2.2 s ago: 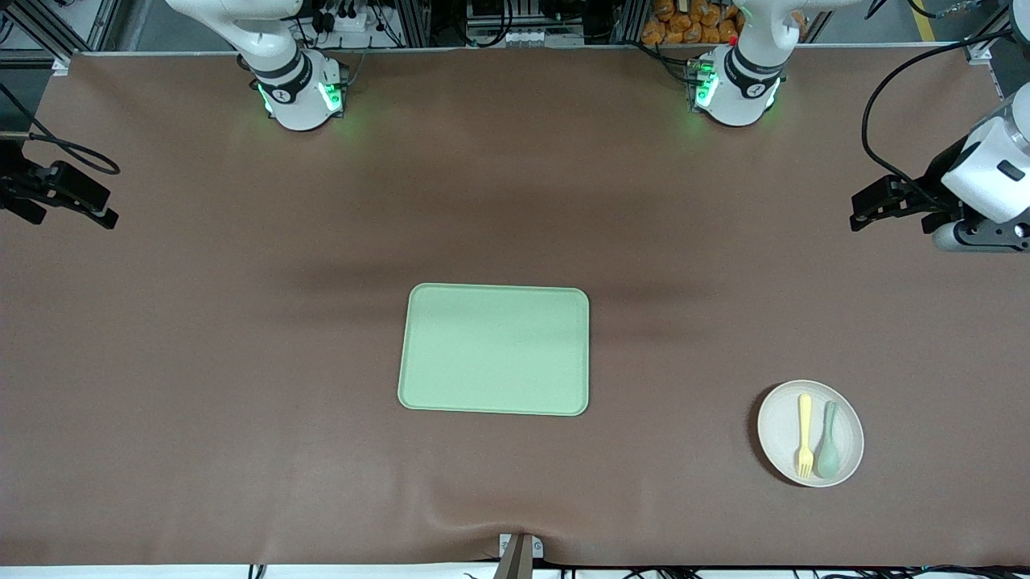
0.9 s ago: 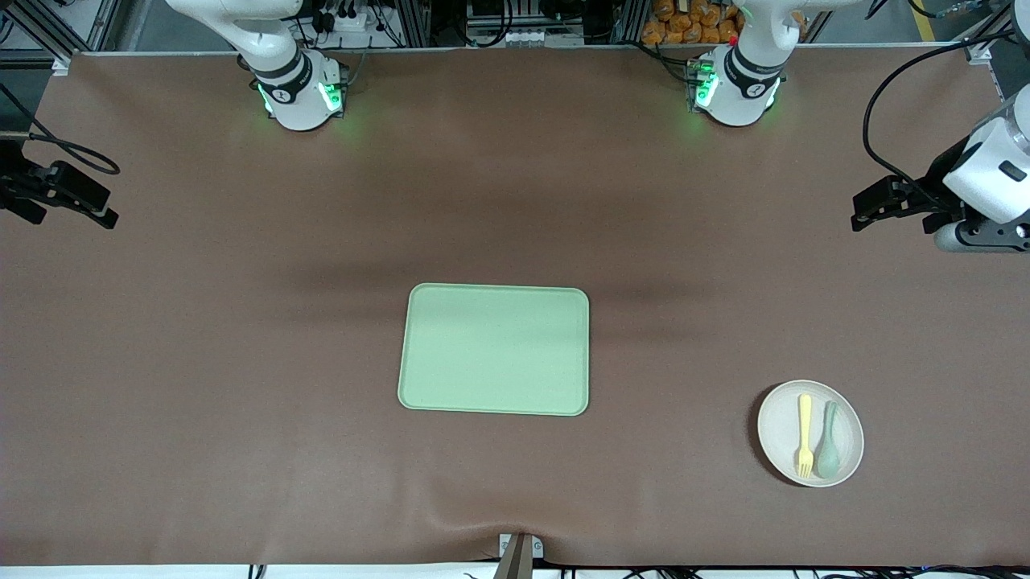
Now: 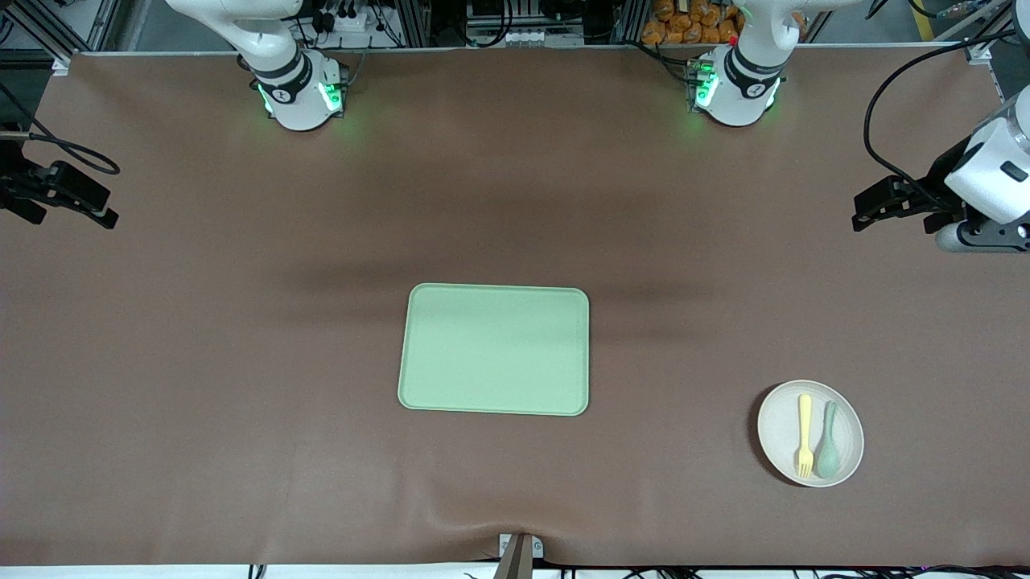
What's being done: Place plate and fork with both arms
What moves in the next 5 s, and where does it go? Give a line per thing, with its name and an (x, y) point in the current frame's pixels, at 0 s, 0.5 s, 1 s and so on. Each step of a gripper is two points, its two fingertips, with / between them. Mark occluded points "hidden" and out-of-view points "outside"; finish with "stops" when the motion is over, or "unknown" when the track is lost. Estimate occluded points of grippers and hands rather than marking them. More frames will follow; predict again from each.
robot's left gripper: (857, 226)/(922, 227) (857, 226)/(922, 227) (857, 226)/(922, 227) (859, 226)/(923, 227) (858, 227)/(923, 228) (859, 227)/(923, 228) (868, 233)/(932, 232) (914, 295)/(976, 287) (911, 355)/(964, 344) (886, 383)/(935, 373) (887, 427)/(932, 415)

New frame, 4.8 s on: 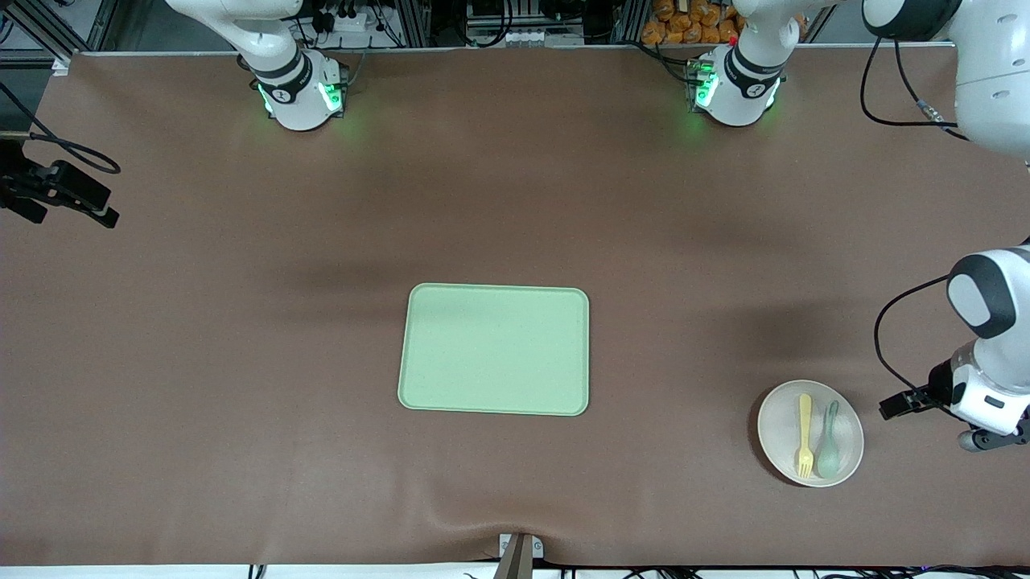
round beige plate: (811, 433) (811, 433) (811, 433) (811, 433) (811, 433) (811, 433) (812, 437) (812, 447) (789, 454) (721, 451) (651, 446)
yellow fork: (805, 436) (805, 436) (805, 436) (805, 436) (805, 436) (805, 436) (805, 440) (807, 450) (784, 456) (715, 452) (644, 446)
pale green spoon: (829, 442) (829, 442) (829, 442) (829, 442) (829, 442) (829, 442) (830, 446) (832, 454) (809, 461) (742, 460) (672, 457)
robot's left gripper: (886, 416)/(931, 404) (871, 432)/(914, 421) (852, 429)/(893, 418) (846, 431)/(886, 420) (845, 438)/(885, 428) (844, 438)/(879, 429) (851, 440)/(861, 437) (856, 441)/(861, 439) (834, 449)/(837, 448) (775, 457)/(778, 457) (702, 451)/(704, 451)

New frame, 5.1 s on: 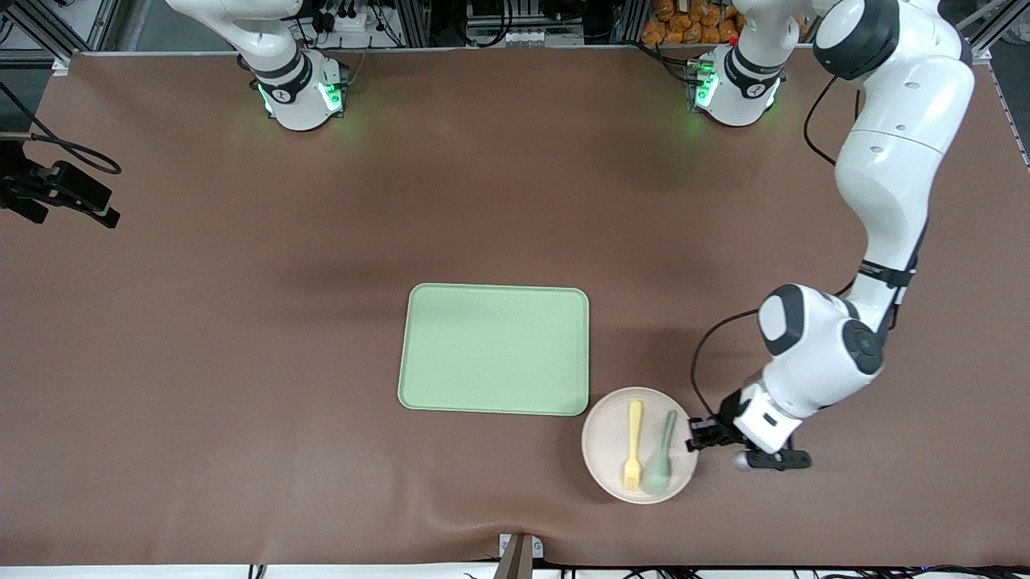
round beige plate: (641, 445) (584, 407) (570, 367) (545, 351) (534, 347) stops
yellow fork: (633, 445) (578, 407) (566, 367) (541, 352) (531, 349) stops
pale green spoon: (661, 457) (604, 418) (589, 378) (563, 361) (552, 356) stops
robot's left gripper: (687, 447)/(690, 447) (628, 412)/(631, 412) (617, 370)/(619, 370) (583, 352)/(586, 353) (576, 347)/(578, 347) (571, 344)/(574, 343) (566, 351)/(588, 350) (592, 364)/(638, 363) (667, 354)/(720, 352) (710, 312)/(770, 308) (780, 255)/(844, 254)
robot's right gripper: (47, 217)/(113, 222) (49, 218)/(115, 223) (69, 221)/(133, 225) (76, 220)/(139, 223) (88, 224)/(149, 226) (123, 233)/(184, 232) (153, 250)/(210, 248) (215, 287)/(271, 291) (321, 329)/(376, 328) (410, 349)/(462, 347) (459, 347)/(498, 345)

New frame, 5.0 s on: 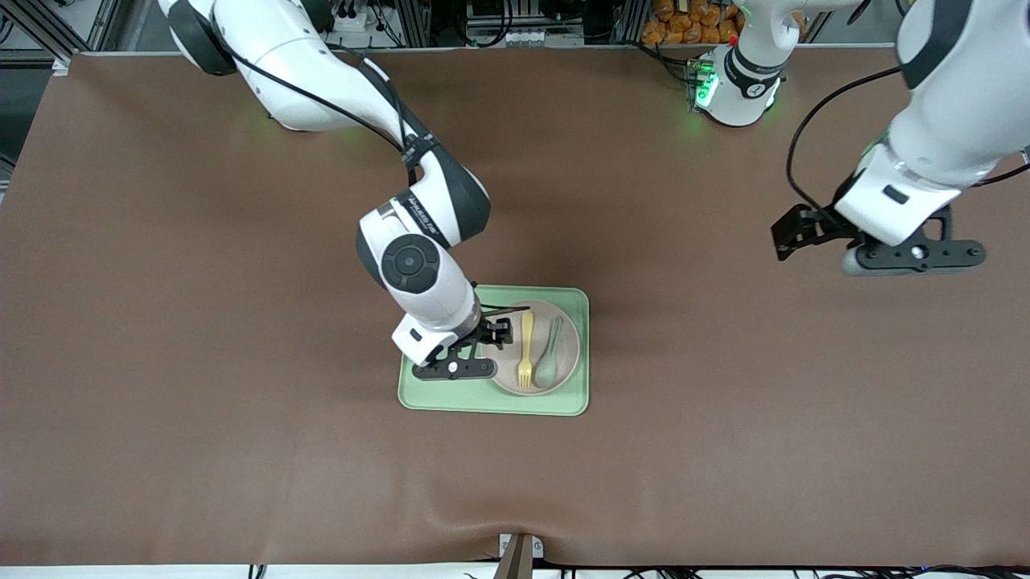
yellow fork: (526, 349) (526, 349) (526, 349) (526, 349) (526, 349) (526, 349) (525, 349) (526, 351) (520, 352) (499, 360) (454, 376)
robot's left gripper: (780, 255)/(844, 254) (828, 243)/(894, 242) (837, 225)/(904, 223) (845, 200)/(915, 204) (853, 192)/(923, 197) (872, 189)/(942, 193) (856, 189)/(925, 191) (852, 188)/(921, 190) (857, 189)/(926, 191) stops
robot's right gripper: (459, 347)/(498, 345) (488, 351)/(518, 349) (496, 344)/(526, 341) (504, 341)/(532, 337) (508, 339)/(533, 336) (510, 339)/(532, 336) (511, 339)/(529, 337) (517, 341)/(526, 340) (511, 339)/(520, 338) (493, 348)/(502, 348) (450, 362)/(459, 362)

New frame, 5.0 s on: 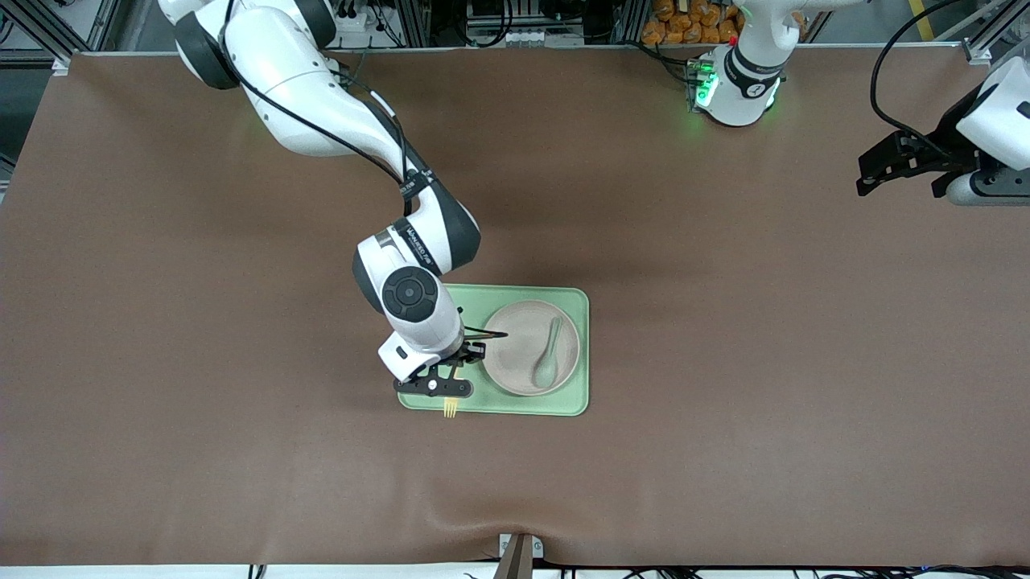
yellow fork: (454, 376) (446, 360) stops
robot's right gripper: (450, 362)/(459, 362) (441, 348)/(450, 348) (440, 342)/(449, 342) (436, 338)/(459, 339) (428, 342)/(462, 344) (353, 345)/(403, 353) (254, 332)/(305, 346) (179, 310)/(231, 321) (136, 263)/(194, 274) (96, 226)/(158, 235) (67, 218)/(131, 225)

